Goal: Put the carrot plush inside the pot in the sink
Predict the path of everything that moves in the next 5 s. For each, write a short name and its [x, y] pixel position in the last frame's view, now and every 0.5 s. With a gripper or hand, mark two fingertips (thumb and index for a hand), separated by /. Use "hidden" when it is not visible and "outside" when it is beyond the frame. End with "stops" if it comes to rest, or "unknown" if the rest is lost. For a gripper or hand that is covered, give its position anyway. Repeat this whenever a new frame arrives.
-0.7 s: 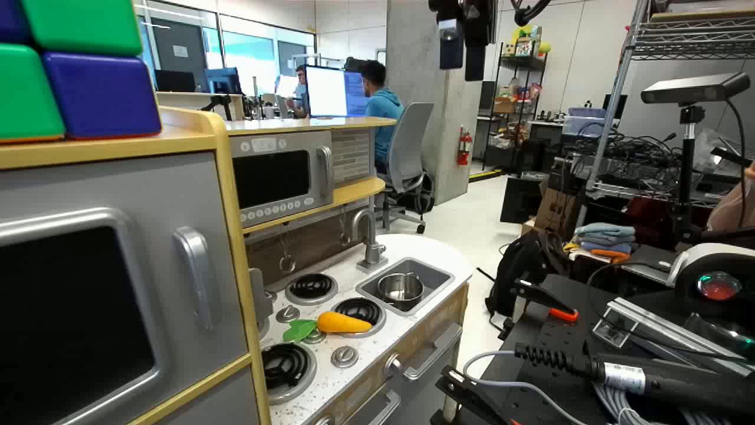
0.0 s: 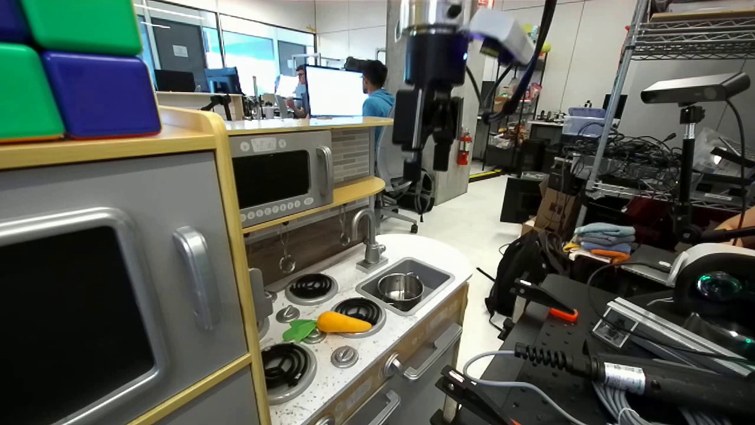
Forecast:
human hand: outside outside [702, 194]/[725, 195] [697, 215]/[716, 221] outside outside outside outside outside outside outside
gripper: [440, 171]/[414, 181] [406, 207]/[379, 222] [413, 202]/[400, 219] [418, 206]/[416, 223] [408, 219]/[407, 240] [390, 261]/[393, 291] [373, 276]/[369, 306] [351, 273]/[344, 302] [350, 269]/[343, 299] [342, 283]/[333, 315] [339, 294]/[327, 325]

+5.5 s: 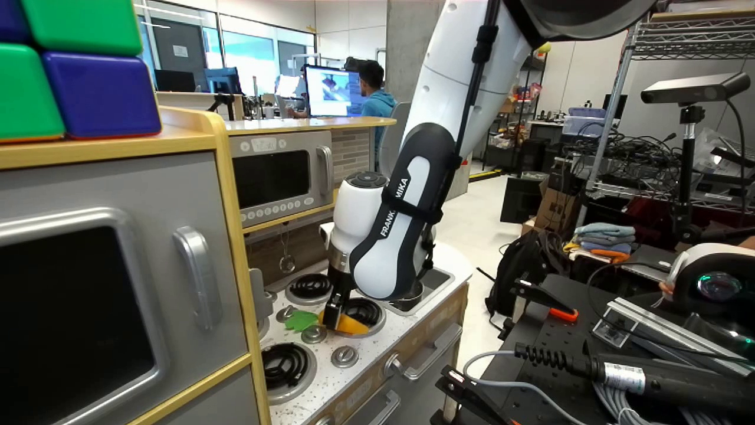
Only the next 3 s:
orange carrot plush with green leaves: [329, 322] [329, 314] [344, 291] [377, 261] [399, 263] [401, 278] [403, 292]
human hand: outside outside [671, 235]/[658, 245] [671, 237]/[661, 249] [677, 243]/[670, 254] [698, 216]/[688, 221] [716, 192]/[704, 192]
gripper: [344, 300]/[332, 327] [338, 310]/[332, 321] [345, 291]/[344, 295] [391, 256]/[389, 259] [408, 264]/[405, 267] [403, 268]/[390, 281] [412, 271]/[398, 292]

